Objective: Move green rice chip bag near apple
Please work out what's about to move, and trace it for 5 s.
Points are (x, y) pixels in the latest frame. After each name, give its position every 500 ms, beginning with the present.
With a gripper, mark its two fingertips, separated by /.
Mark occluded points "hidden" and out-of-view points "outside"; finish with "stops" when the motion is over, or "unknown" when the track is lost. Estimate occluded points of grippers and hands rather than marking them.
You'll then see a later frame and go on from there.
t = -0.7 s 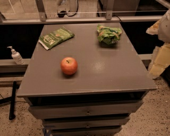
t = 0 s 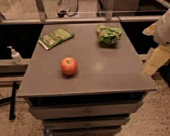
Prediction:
green rice chip bag: (109, 35) (109, 35) (109, 35) (109, 35) (109, 35) (108, 33) (108, 32) (108, 30) stops
robot gripper: (143, 75)/(143, 32) (131, 70)/(137, 33) (120, 65)/(131, 33) (115, 53)/(130, 24) (111, 45)/(129, 20) (111, 41)/(124, 23) (111, 37)/(119, 25) (112, 33)/(116, 26) (112, 32)/(116, 26) stops

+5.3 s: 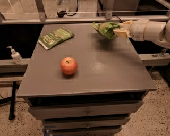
green rice chip bag: (106, 30) (105, 32) (103, 37) (96, 46) (92, 53) (89, 58) (86, 62) (84, 63) (84, 65) stops
red apple: (69, 66) (69, 66) (69, 66) (69, 66) (69, 66) (68, 67) (67, 70) (65, 72) stops
robot gripper: (113, 31)/(117, 25) (114, 34)/(117, 27) (113, 38)/(116, 31) (108, 47)/(110, 40) (104, 55)/(106, 47) (101, 60)/(102, 52) (99, 64)/(100, 56) (98, 66)/(99, 58) (98, 74)/(95, 56) (106, 83)/(98, 45) (112, 82)/(104, 40)

